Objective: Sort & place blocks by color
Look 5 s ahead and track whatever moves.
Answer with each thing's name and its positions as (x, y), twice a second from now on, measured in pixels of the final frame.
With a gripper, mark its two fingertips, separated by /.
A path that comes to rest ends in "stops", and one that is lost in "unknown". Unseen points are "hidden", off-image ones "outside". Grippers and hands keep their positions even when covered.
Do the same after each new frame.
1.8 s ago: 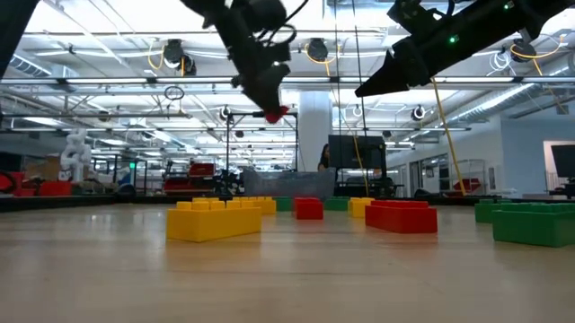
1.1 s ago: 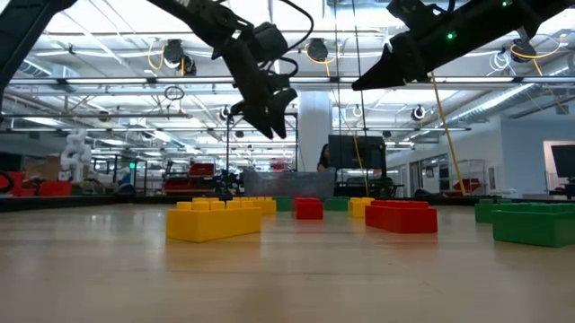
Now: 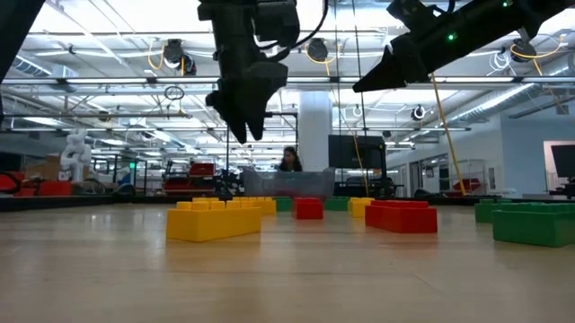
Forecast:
yellow brick: (253, 206) (253, 206) (253, 206) (252, 206) (235, 153) (156, 72) hidden hidden hidden hidden hidden
robot's left gripper: (246, 143)/(258, 140) (249, 177)/(266, 175) (244, 204)/(260, 206) (243, 208)/(251, 210) (226, 156)/(232, 155) (145, 79)/(148, 73) outside outside outside outside (33, 59)/(20, 37)

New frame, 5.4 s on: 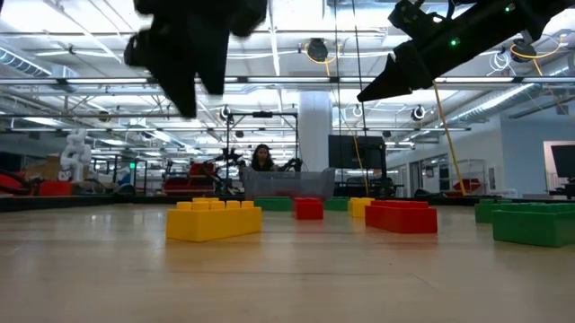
yellow brick: (213, 222) (213, 222) (213, 222) (210, 218) (114, 124) (18, 30) hidden hidden hidden hidden hidden
robot's left gripper: (194, 118)/(216, 98) (208, 180)/(238, 154) (196, 229)/(231, 217) (186, 235)/(205, 234) (154, 192)/(164, 187) outside outside outside outside (62, 86)/(49, 63) (173, 158)/(167, 159)

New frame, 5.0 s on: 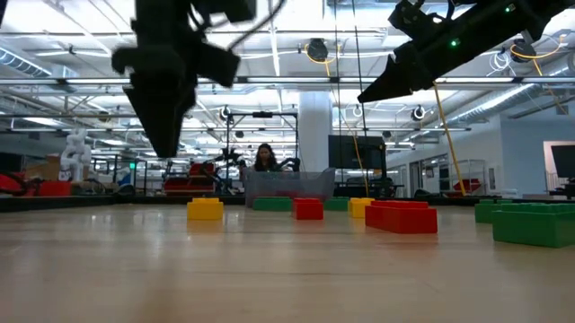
yellow brick: (205, 209) (205, 209) (205, 209) (207, 207) (184, 181) (53, 100) hidden hidden hidden hidden hidden
robot's left gripper: (173, 158)/(167, 159) (213, 181)/(203, 186) (216, 189)/(205, 191) (206, 220)/(195, 225) (197, 196)/(191, 197) (69, 125)/(44, 116) outside outside outside outside (248, 121)/(261, 116)

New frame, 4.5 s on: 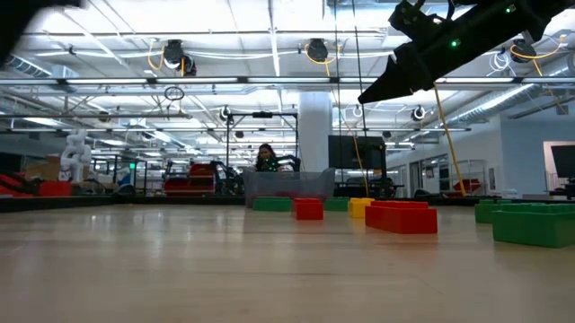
robot's left gripper: outside (248, 121)/(261, 116) (287, 155)/(306, 152) (267, 166)/(272, 170) (262, 169)/(256, 174) (260, 172)/(260, 176) (306, 159)/(310, 159) (366, 116)/(375, 109) (353, 41)/(362, 24) (283, 21)/outside (276, 20)/outside
robot's right gripper: (363, 99)/(369, 96) (364, 101)/(370, 98) (371, 107)/(375, 102) (375, 101)/(379, 96) (375, 93)/(379, 89) (377, 95)/(381, 91) (421, 128)/(416, 129) (485, 139)/(460, 140) (509, 169)/(480, 166) (490, 190)/(481, 187) (488, 205)/(486, 203)

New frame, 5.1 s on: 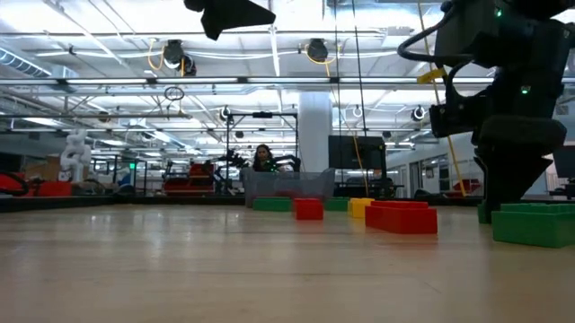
green brick: (498, 212) (507, 210) (528, 154) (553, 83) hidden hidden hidden hidden hidden hidden hidden
green brick: (537, 225) (537, 225) (537, 225) (537, 225) (537, 225) (537, 225) (537, 225) (522, 225) (504, 224) (486, 223) (482, 223)
robot's left gripper: (276, 17)/outside (271, 30)/(271, 10) (270, 31)/(270, 12) (263, 44)/(263, 26) (260, 42)/(259, 22) (259, 45)/(258, 25) (259, 45)/(258, 25) (262, 38)/(259, 20) stops
robot's right gripper: (492, 213)/(490, 209) (503, 200)/(501, 199) (520, 145)/(518, 151) outside outside outside outside/(553, 108) (557, 179)/(491, 183) (566, 219)/(497, 212) (515, 214)/(491, 210) (527, 141)/(520, 142)

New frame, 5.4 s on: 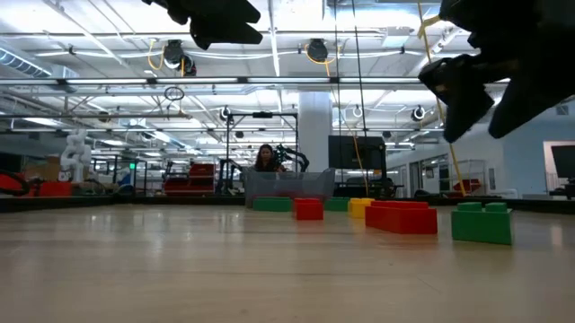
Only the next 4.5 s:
green brick: (482, 223) (482, 223) (482, 223) (482, 223) (485, 223) (483, 223) (478, 223) (463, 189) (532, 112) hidden
robot's left gripper: (263, 37)/(260, 19) (263, 37)/(260, 19) (262, 37)/(260, 19) (262, 37)/(260, 19) (266, 30)/(264, 10) (273, 14)/outside (275, 13)/outside (274, 23)/(275, 3) (269, 44)/(272, 30) (266, 52)/(276, 42)
robot's right gripper: (493, 131)/(454, 136) (477, 128)/(435, 134) (454, 100)/(415, 113) (484, 148)/(439, 149) (526, 194)/(462, 189) (526, 208)/(461, 200) (516, 220)/(469, 212) (501, 200)/(473, 196) (548, 105)/(517, 113) outside

